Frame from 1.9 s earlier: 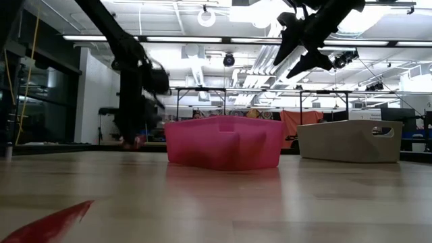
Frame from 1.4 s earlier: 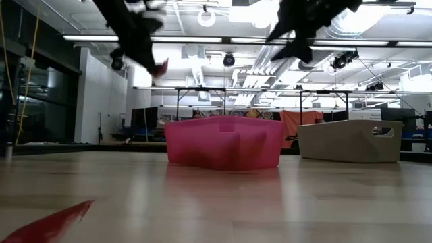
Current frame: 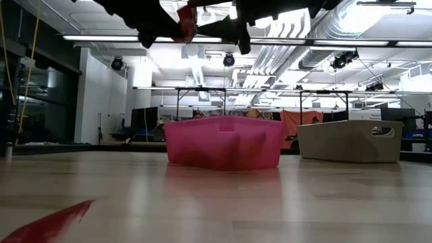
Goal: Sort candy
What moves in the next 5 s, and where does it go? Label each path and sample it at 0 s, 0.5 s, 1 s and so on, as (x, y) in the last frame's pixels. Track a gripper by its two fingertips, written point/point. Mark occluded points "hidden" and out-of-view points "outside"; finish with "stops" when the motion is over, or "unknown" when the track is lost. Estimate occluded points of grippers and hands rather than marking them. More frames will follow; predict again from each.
red candy packet: (187, 24) (192, 35) (206, 29) (263, 59) (320, 90) (354, 108) hidden (381, 134) stops
robot's left gripper: (182, 35)/(182, 35) (189, 44)/(189, 44) (168, 51)/(168, 45) (141, 51)/(142, 44) (140, 42)/(141, 33) (140, 42)/(141, 34) (140, 43)/(141, 33) outside outside outside outside
robot's right gripper: (191, 5)/(197, 30) (194, 16)/(197, 30) (212, 22)/(212, 23) (273, 33)/(273, 33) (312, 80)/(312, 80) (345, 100)/(346, 100) (341, 100)/(354, 102) (315, 79)/(323, 89) (316, 81)/(323, 89) (320, 85)/(326, 91) (320, 86)/(326, 91)

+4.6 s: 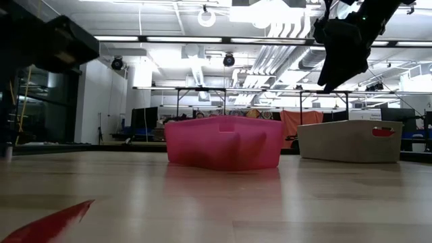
red candy packet: hidden hidden (7, 70) (169, 18) (198, 18) (200, 14) (200, 11) (200, 12) (199, 13) (265, 61) (320, 98)
robot's left gripper: outside outside outside (169, 21)/(169, 21) (200, 21)/(200, 20) (202, 14)/(202, 14) (203, 11)/(203, 10) (203, 9)/(203, 9) (202, 11)/(203, 8) (161, 26)/(164, 13) (148, 36)/(152, 23)
robot's right gripper: (320, 85)/(326, 91) (320, 86)/(326, 91) (319, 83)/(324, 90) outside/(271, 15) outside/(246, 3) outside/(212, 13) (204, 0)/(213, 11) (205, 0)/(211, 8) (208, 6)/(209, 6) (260, 41)/(260, 41) (337, 97)/(337, 97)

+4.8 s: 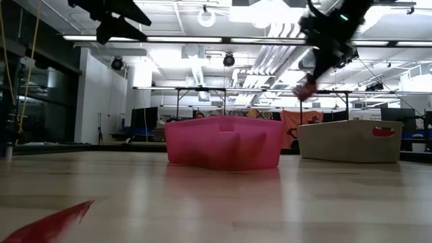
red candy packet: (305, 89) (342, 111) hidden hidden hidden hidden hidden hidden hidden hidden hidden
red candy packet: hidden hidden hidden hidden hidden hidden hidden hidden (342, 32) (336, 57) (329, 88)
robot's left gripper: (147, 38)/(150, 26) (149, 37)/(153, 25) (148, 42)/(152, 29) (144, 46)/(148, 35) (143, 49)/(148, 36) (142, 48)/(148, 35) (142, 48)/(148, 35) (142, 48)/(147, 34) (154, 30)/(157, 14) (187, 4)/outside outside
robot's right gripper: (310, 81)/(310, 81) (347, 104)/(347, 104) (351, 106)/(361, 108) (310, 31)/(318, 43) (397, 20)/(410, 48) outside outside outside (363, 34)/(363, 34) outside (297, 77)/(297, 77)

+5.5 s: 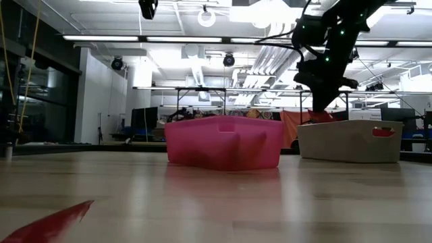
red Skittles packet: (46, 229) (46, 229) (46, 229) (46, 229) (46, 229) (46, 229) hidden (136, 124) (219, 95) (333, 56) (346, 57)
robot's left gripper: outside outside outside outside (150, 30)/(142, 4) (152, 32)/(145, 6) (153, 34)/(148, 9) (154, 34)/(148, 9) (141, 8)/outside (139, 1)/outside outside
robot's right gripper: (315, 114)/(316, 114) (314, 111)/(325, 111) (261, 25)/(264, 49) outside/(244, 7) outside/(206, 9) outside/(172, 221) outside/(133, 237) (122, 132)/(122, 132) (266, 57)/(266, 57) (352, 43)/(352, 43) (364, 47)/(364, 47)

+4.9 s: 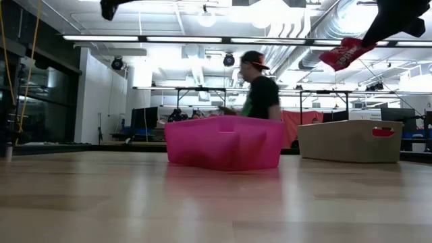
red Skittles packet: (346, 54) (347, 73) (350, 103) hidden hidden hidden hidden hidden hidden hidden hidden
robot's left gripper: outside (166, 3)/outside (169, 3)/outside (169, 3)/outside (169, 3)/outside stops
robot's right gripper: (363, 46)/(363, 46) (361, 64)/(361, 64) (361, 93)/(361, 93) (349, 96)/(357, 96) (316, 67)/(330, 72) (251, 87)/(266, 94) (241, 134)/(256, 135) (248, 154)/(260, 154) (249, 123)/(249, 123) (247, 72)/(247, 72) (246, 104)/(246, 104)

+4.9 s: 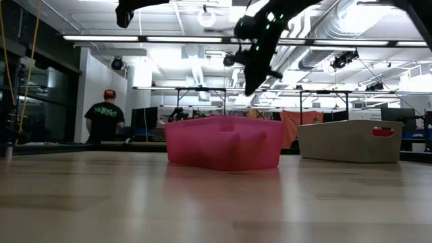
red candy packet: hidden hidden hidden (249, 115) (266, 101) (293, 77) (323, 64) (341, 61) hidden hidden hidden
robot's left gripper: outside outside (170, 0)/outside (169, 1)/outside (169, 2)/outside (169, 2)/outside (170, 3)/outside (171, 9)/outside stops
robot's right gripper: (248, 94)/(248, 94) (245, 133)/(253, 134) (242, 156)/(255, 156) (260, 140)/(261, 140) (258, 78)/(258, 78) (289, 64)/(289, 64) (337, 55)/(337, 55) (366, 82)/(366, 82) (346, 91)/(356, 93) (368, 36)/(380, 57) outside

